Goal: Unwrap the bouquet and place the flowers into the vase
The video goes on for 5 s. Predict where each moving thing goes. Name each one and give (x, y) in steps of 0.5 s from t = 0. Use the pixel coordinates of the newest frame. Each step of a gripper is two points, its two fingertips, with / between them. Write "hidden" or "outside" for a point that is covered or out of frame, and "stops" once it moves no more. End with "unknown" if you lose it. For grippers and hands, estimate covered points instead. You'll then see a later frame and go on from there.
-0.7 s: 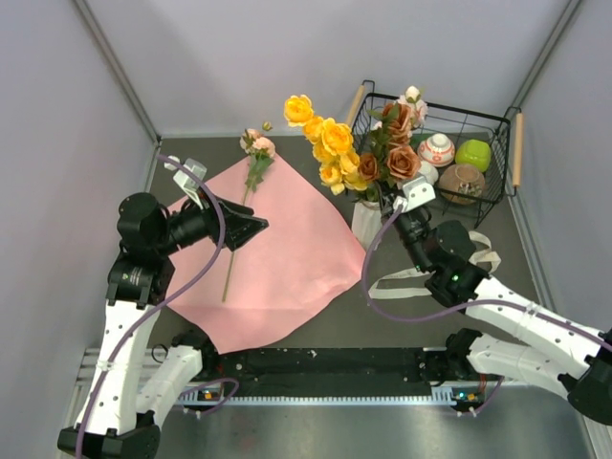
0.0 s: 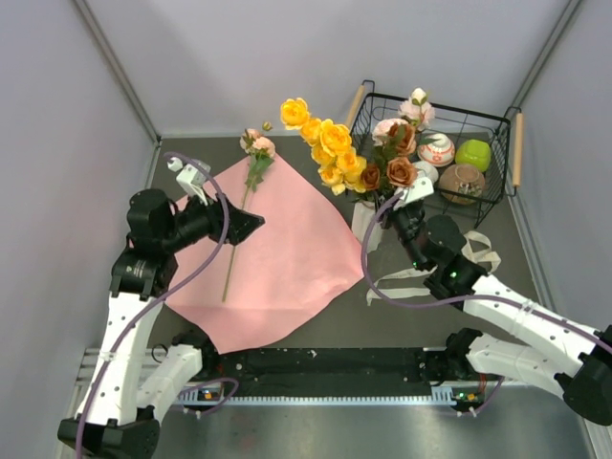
peach rose stem: (246, 196) (246, 196) (246, 196) (246, 196) (244, 196) (226, 166) (199, 95) (299, 113) (363, 130) (409, 126) (455, 106)
brown rose stem: (390, 173) (393, 180) (395, 188) (395, 187) (395, 188) (395, 187) (391, 183) (391, 183) (391, 183) (392, 184) (395, 187)
robot's left gripper: (246, 212)/(262, 218) (239, 216)/(259, 215) (224, 206)/(244, 202) (229, 228)/(242, 226) (235, 233)/(238, 233) (231, 208)/(231, 208) (232, 166)/(232, 166) (307, 214)/(307, 214) (339, 242)/(339, 242) (332, 232)/(338, 250) (288, 214)/(306, 236)
robot's right gripper: (373, 186)/(382, 182) (363, 207)/(400, 195) (382, 231)/(416, 219) (371, 251)/(401, 237) (370, 252)/(399, 238) (371, 253)/(399, 239) (347, 265)/(365, 241) (329, 236)/(344, 205) (340, 179)/(351, 165) (358, 174)/(359, 173) (406, 130)/(407, 129)

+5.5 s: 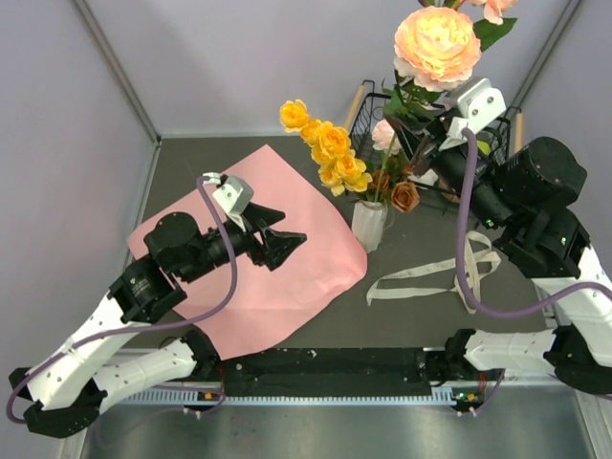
peach rose stem: (416, 94) (417, 96) (398, 120) (399, 145) (402, 153) (404, 135) (404, 135) (400, 144) (401, 154) (405, 163) (405, 173)
yellow rose stem: (334, 164) (334, 164) (335, 164) (338, 162) (342, 161) (346, 157) (348, 159) (350, 160) (352, 160) stops
brown rose stem: (393, 187) (389, 185) (393, 189) (393, 189) (393, 189) hidden hidden hidden (416, 187) (415, 190) (412, 195)
robot's left gripper: (285, 214)/(305, 235) (283, 214)/(303, 234) (283, 215)/(304, 235) (284, 219)/(305, 238) (284, 221)/(304, 240) (281, 221)/(302, 239) (280, 222)/(301, 241) stops
robot's right gripper: (389, 108)/(391, 107) (385, 111)/(386, 110) (369, 153)/(370, 152) (373, 166)/(374, 165) (374, 170)/(375, 169) (379, 159)/(380, 158) (383, 154)/(384, 153) (379, 174)/(380, 174) (370, 185)/(387, 178) (375, 202)/(413, 185) (388, 230)/(424, 215)

